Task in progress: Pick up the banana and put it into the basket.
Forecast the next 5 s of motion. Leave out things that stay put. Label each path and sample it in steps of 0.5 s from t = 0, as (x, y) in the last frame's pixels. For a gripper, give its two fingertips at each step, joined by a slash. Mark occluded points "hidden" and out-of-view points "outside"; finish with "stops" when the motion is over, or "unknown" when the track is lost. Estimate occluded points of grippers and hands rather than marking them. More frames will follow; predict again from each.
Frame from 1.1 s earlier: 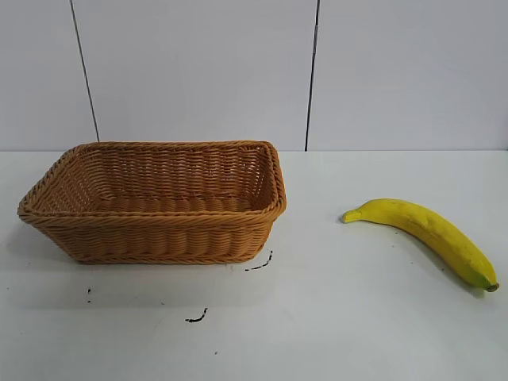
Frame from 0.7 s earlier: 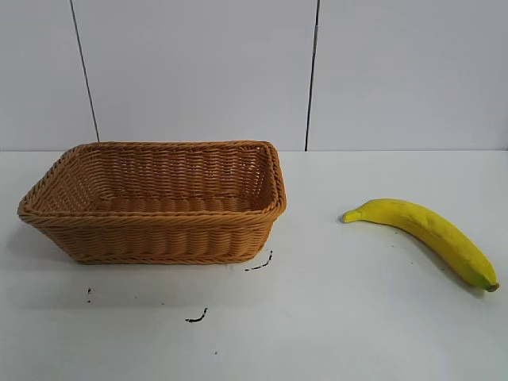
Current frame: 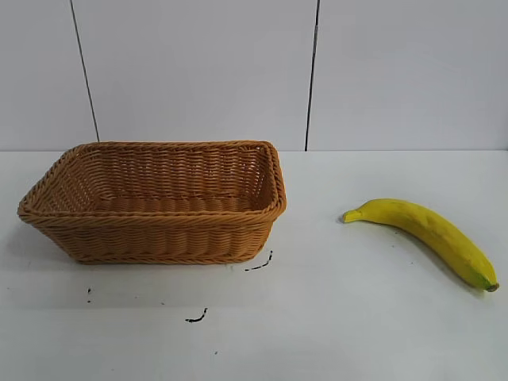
yellow banana: (431, 233) (431, 233) (431, 233) (431, 233) (431, 233) (435, 230) (448, 219) (471, 147) (453, 79) (346, 54) (214, 79)
robot's right gripper: outside outside (456, 141)/(495, 129) (423, 213)/(458, 203) (414, 237)/(450, 228) (424, 235)/(441, 231) (443, 220)/(459, 215) (469, 155)/(487, 150) (446, 85)/(465, 82) (332, 57)/(348, 53) (194, 89)/(204, 79)

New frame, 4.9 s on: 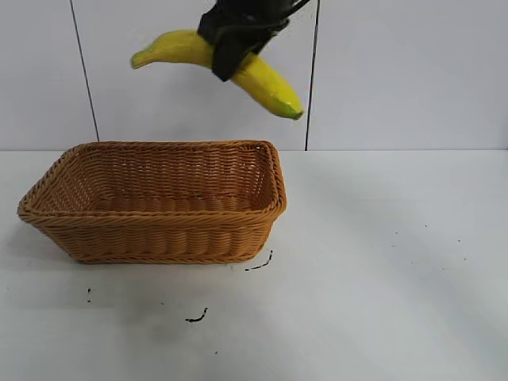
yellow banana: (227, 66) (174, 122) (175, 164) (180, 188) (182, 197) stops
robot's right gripper: (223, 77)/(235, 68) (174, 128)/(182, 115) (173, 179)/(180, 166) (162, 183)/(180, 156) (208, 99)/(247, 90) (370, 91)/(410, 89) (417, 96)/(461, 96) (481, 128)/outside outside outside outside

